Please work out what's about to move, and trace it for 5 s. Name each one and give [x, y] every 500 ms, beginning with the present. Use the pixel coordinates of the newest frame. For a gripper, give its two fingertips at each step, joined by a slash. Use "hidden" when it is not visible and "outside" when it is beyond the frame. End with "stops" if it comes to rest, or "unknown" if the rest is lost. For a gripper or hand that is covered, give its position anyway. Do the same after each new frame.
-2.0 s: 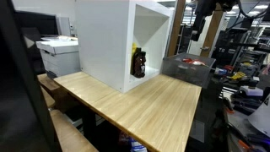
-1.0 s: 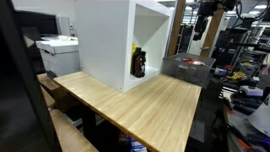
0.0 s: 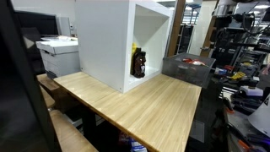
gripper: [217, 46]/[212, 48] [218, 51]/[214, 53] [213, 57]/[209, 59] [212, 58]/[208, 60] [208, 61]/[205, 62] [208, 64]/[205, 65] [209, 68]/[208, 69] [208, 68]/[207, 68] [206, 70]/[205, 69] [202, 68]/[201, 67] [196, 63]/[195, 64]

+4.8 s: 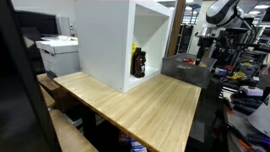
gripper: [198, 65]/[197, 65] [195, 63]/[194, 65] [196, 60]/[192, 62] [205, 61]/[199, 63] [210, 65]/[204, 66] [210, 67]/[205, 68] [208, 70]/[204, 72] [207, 72]/[204, 73] [206, 70]/[203, 71] [204, 63]/[203, 65] [207, 61]/[205, 63]

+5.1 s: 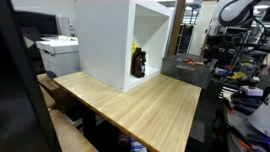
gripper: [209, 62]/[205, 64] [212, 63]/[204, 64] [212, 65]/[203, 67] [209, 67]/[203, 68] [208, 67]/[203, 68] [207, 64]/[202, 65] [207, 55]/[202, 56] [210, 53]/[203, 54] [213, 57]/[205, 58] [212, 63]/[203, 64] [208, 66]/[199, 67]

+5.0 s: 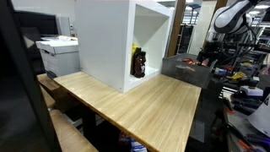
Spam can: [200, 69] [200, 69] [200, 69] [199, 66] [199, 62] [198, 58] [197, 55] [194, 52] [193, 55] [188, 63] [183, 70]
gripper: [208, 66]/[199, 67] [207, 69]/[199, 69] [205, 70]/[200, 70] [204, 66]/[198, 66] [204, 62]/[199, 62] [203, 57]/[199, 58] [201, 54]/[198, 55] [196, 51]/[196, 52] [192, 54]/[195, 56] [189, 61]/[196, 63] [180, 66]/[189, 69]

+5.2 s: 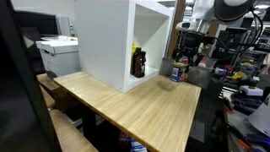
Spam can: [180, 73] [174, 83] stops
gripper: [177, 69]/[186, 73] [170, 80]/[180, 84] [169, 78]/[177, 83] [168, 74]/[179, 81] [168, 68]/[179, 77] [179, 63]/[185, 70] [186, 62]/[188, 69] [191, 65]/[186, 70] [192, 71]/[181, 72] [183, 76]/[168, 73] [189, 76]/[174, 77]

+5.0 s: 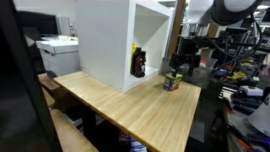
gripper: [189, 76]/[174, 77] [190, 72]/[179, 75] [187, 69]/[179, 71] [184, 71]/[176, 74] [183, 72]/[175, 75] [182, 72]/[174, 75] [179, 73]/[170, 74] [178, 73]/[169, 75] [177, 74]/[168, 76] [174, 74]/[165, 76] [174, 71]/[167, 74]

